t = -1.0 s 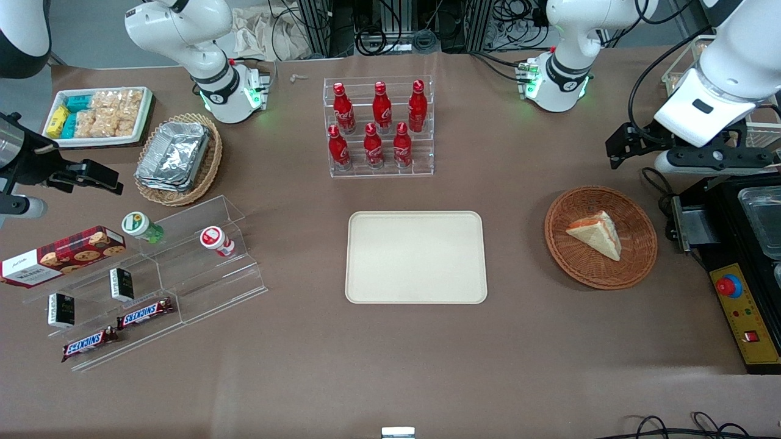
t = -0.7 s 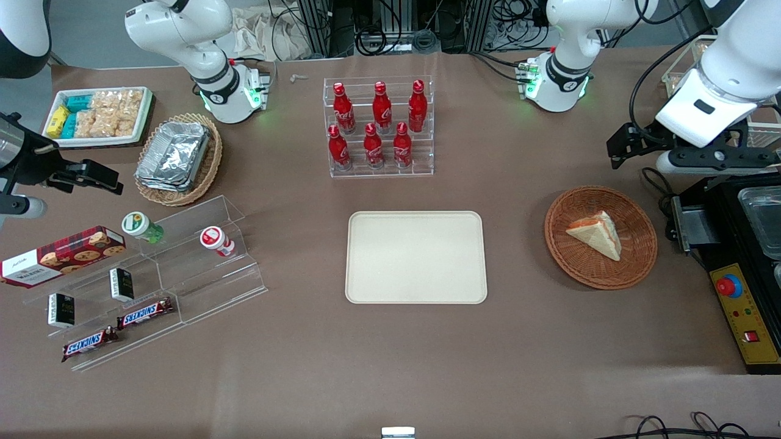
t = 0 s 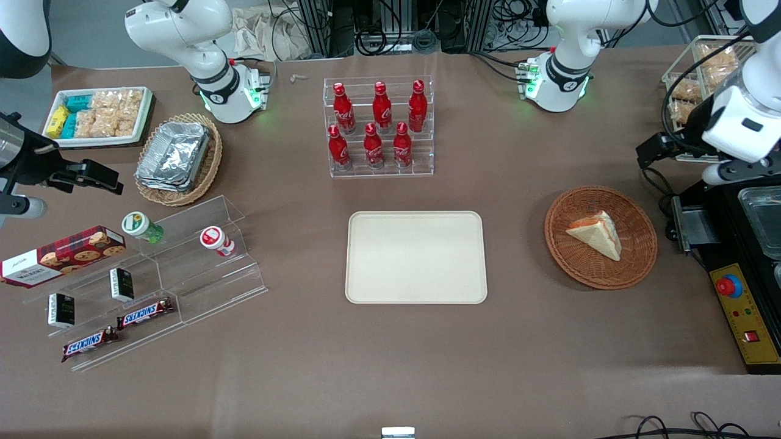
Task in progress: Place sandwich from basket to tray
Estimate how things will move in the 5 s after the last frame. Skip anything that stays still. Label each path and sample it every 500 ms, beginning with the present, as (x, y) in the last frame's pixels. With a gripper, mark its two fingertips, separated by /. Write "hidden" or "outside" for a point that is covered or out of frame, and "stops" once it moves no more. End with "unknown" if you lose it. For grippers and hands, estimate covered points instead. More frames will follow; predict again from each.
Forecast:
triangular sandwich: (597, 234) (597, 234) (597, 234) (597, 234) (597, 234) (597, 234) (601, 233) (609, 213) (585, 204) (526, 215) (490, 235)
gripper: (641, 166)/(688, 155) (640, 187)/(673, 164) (615, 208)/(636, 180) (612, 226)/(628, 199) (600, 236)/(614, 208) (593, 242)/(606, 217) (599, 238)/(604, 227) (613, 211)/(617, 205) (579, 198)/(586, 194) (520, 203)/(528, 201) (487, 219)/(495, 219)

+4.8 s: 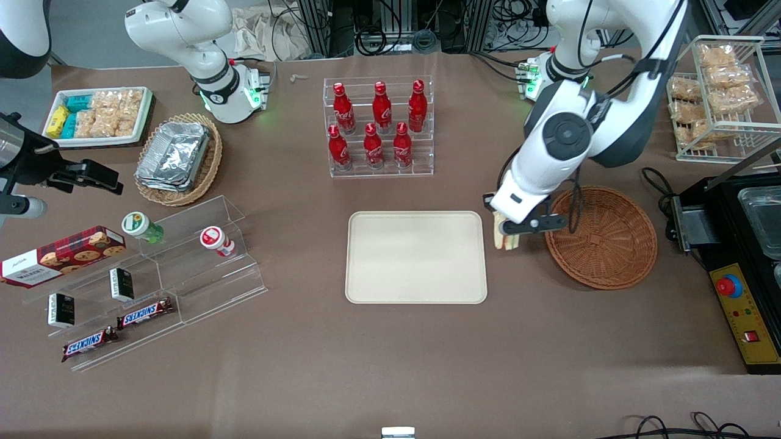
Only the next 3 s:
triangular sandwich: (505, 227) (472, 244) (467, 253) stops
gripper: (500, 212)/(508, 211) (470, 229)/(478, 229) (465, 242)/(472, 243) (463, 248)/(474, 248) (456, 252)/(489, 253) (464, 236)/(503, 233) (489, 235)/(530, 228)

